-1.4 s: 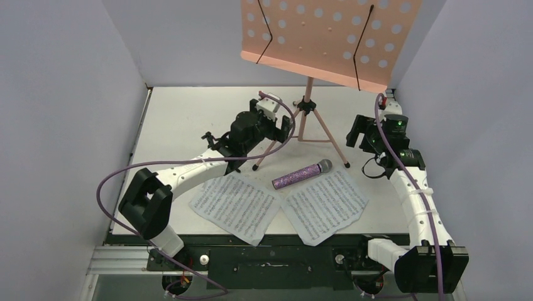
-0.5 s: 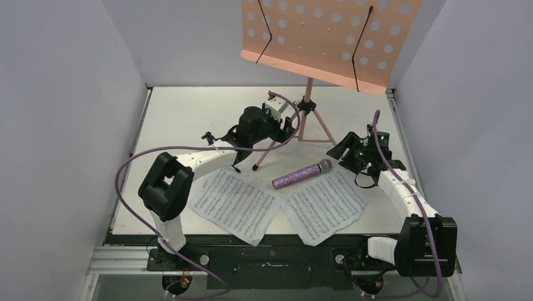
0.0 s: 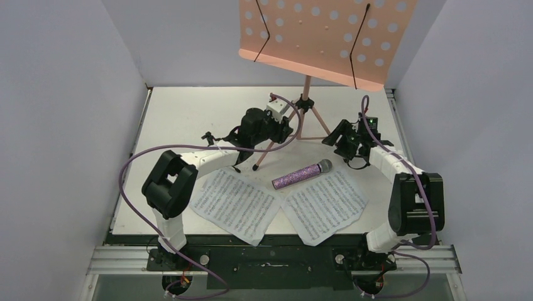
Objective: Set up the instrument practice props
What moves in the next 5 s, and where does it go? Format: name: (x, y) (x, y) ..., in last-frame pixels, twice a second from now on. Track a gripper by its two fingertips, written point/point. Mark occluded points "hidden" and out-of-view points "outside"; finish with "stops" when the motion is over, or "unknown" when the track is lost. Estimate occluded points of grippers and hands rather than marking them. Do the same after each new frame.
small black tripod microphone stand: (219, 154) (219, 154) (219, 154) (219, 154) (219, 154) (219, 154) (219, 154) (219, 154) (220, 152) (221, 150) (226, 138)
robot's left gripper: (285, 124)/(292, 129) (284, 122)/(288, 125) (285, 117)/(288, 119) (280, 111)/(290, 116) (270, 100)/(291, 113) (248, 105)/(272, 120) (205, 125)/(233, 132) (192, 136)/(218, 130) (201, 146)/(218, 139) (211, 139)/(220, 134) (216, 126)/(223, 120)
robot's right gripper: (324, 142)/(335, 150) (322, 132)/(333, 140) (321, 124)/(331, 132) (320, 122)/(333, 132) (324, 121)/(342, 131) (332, 138)/(354, 145) (330, 148)/(351, 156) stops

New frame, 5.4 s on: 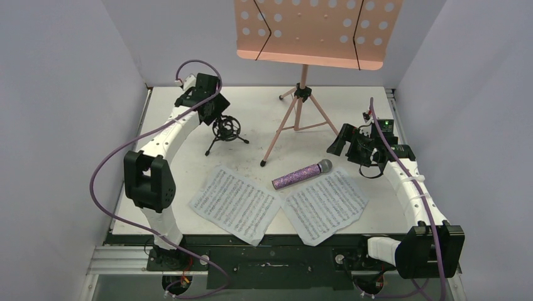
sheet of music: (236, 205) (236, 205) (236, 205) (236, 205) (236, 205) (236, 205) (237, 206) (242, 207) (249, 208) (253, 206) (251, 202)
sheet of music: (325, 206) (325, 206) (325, 206) (325, 206) (325, 206) (325, 206) (325, 206) (328, 207) (334, 208) stops
robot's left gripper: (214, 118)/(225, 107) (205, 109)/(223, 94) (180, 139)/(202, 127) (177, 172)/(198, 159) (195, 176)/(214, 171) (202, 175)/(221, 172) (208, 175)/(224, 172) (217, 176)/(228, 176) (229, 180)/(237, 181) (233, 169)/(240, 171) (241, 165)/(242, 166)

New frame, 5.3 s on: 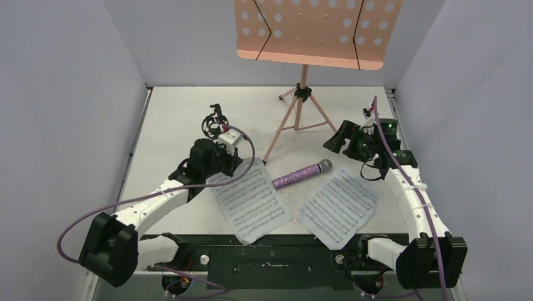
sheet of music: (249, 200) (259, 180) (268, 167) (275, 161) (282, 155) (281, 143) (280, 134) (278, 127) (274, 126) stops
robot's left gripper: (241, 160)/(243, 160) (247, 143)/(248, 145) (254, 141)/(255, 143) (259, 137)/(259, 139) (254, 127)/(260, 136) (233, 115)/(252, 134) (217, 130)/(236, 141) (225, 128)/(240, 145) (237, 123)/(247, 142) (257, 126)/(261, 137) (262, 128)/(264, 136)
robot's right gripper: (324, 145)/(343, 151) (308, 149)/(324, 140) (291, 161)/(303, 142) (281, 157)/(286, 148) (285, 148)/(286, 147) (291, 142)/(292, 141) (296, 136)/(297, 134) (292, 126)/(293, 125) (289, 125)/(290, 123) stops

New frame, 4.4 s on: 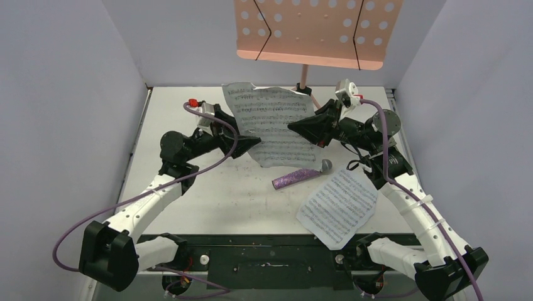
sheet of music: (272, 126) (272, 125) (271, 125) (270, 124) (269, 125) (269, 127) (268, 122) (269, 115) (273, 97) (277, 75) (277, 53)
robot's left gripper: (256, 125)/(260, 137) (261, 127)/(263, 136) (264, 131)/(265, 133) (264, 132)/(264, 133) (262, 138)/(262, 140) (261, 143)/(261, 144) (260, 143)/(261, 145) (261, 131)/(262, 132) (265, 115)/(266, 116) (268, 87)/(269, 89) (270, 69)/(270, 70)
robot's right gripper: (289, 124)/(289, 122) (289, 123)/(289, 122) (288, 124)/(289, 122) (286, 134)/(299, 112) (299, 127)/(319, 113) (317, 115)/(342, 108) (328, 115)/(356, 114) (333, 98)/(362, 99) (345, 68)/(376, 73) (341, 54)/(374, 60) (350, 47)/(375, 55)

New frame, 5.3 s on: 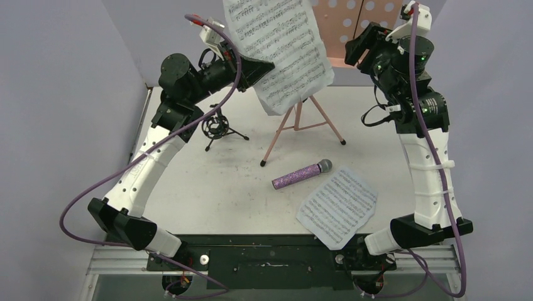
sheet of music: (280, 47) (279, 50) (283, 48) (285, 46) (287, 44) (288, 42) (288, 39) (289, 37) (294, 30) (299, 23) (305, 16)
robot's left gripper: (273, 63)/(274, 64) (273, 65)/(274, 66) (276, 63)/(277, 64) (278, 60)/(279, 61) (281, 55)/(282, 56) (281, 55)/(282, 56) (281, 54)/(282, 56) (281, 54)/(282, 55) (282, 35)/(283, 36) (284, 22)/(285, 23) (288, 21)/(289, 22)
robot's right gripper: (349, 44)/(369, 49) (347, 36)/(362, 39) (344, 36)/(351, 37) (346, 35)/(350, 36) (343, 36)/(354, 38) (347, 35)/(356, 37) (354, 26)/(358, 28) (351, 27)/(353, 27) (349, 27)/(351, 28) stops

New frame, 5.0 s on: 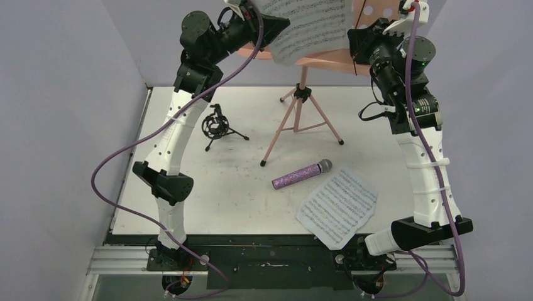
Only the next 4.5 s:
sheet of music: (306, 16) (310, 17) (318, 19) (320, 20) (319, 20) (320, 20) (327, 22) (334, 24) (344, 27) (346, 27)
robot's left gripper: (288, 20)/(289, 20) (291, 18)/(292, 19) (300, 21)/(301, 22) (306, 22)/(308, 25) (302, 28)/(308, 35) (301, 25)/(302, 26) (309, 25)/(310, 27) (312, 31)/(315, 37) (301, 32)/(308, 41) (293, 11)/(299, 19)

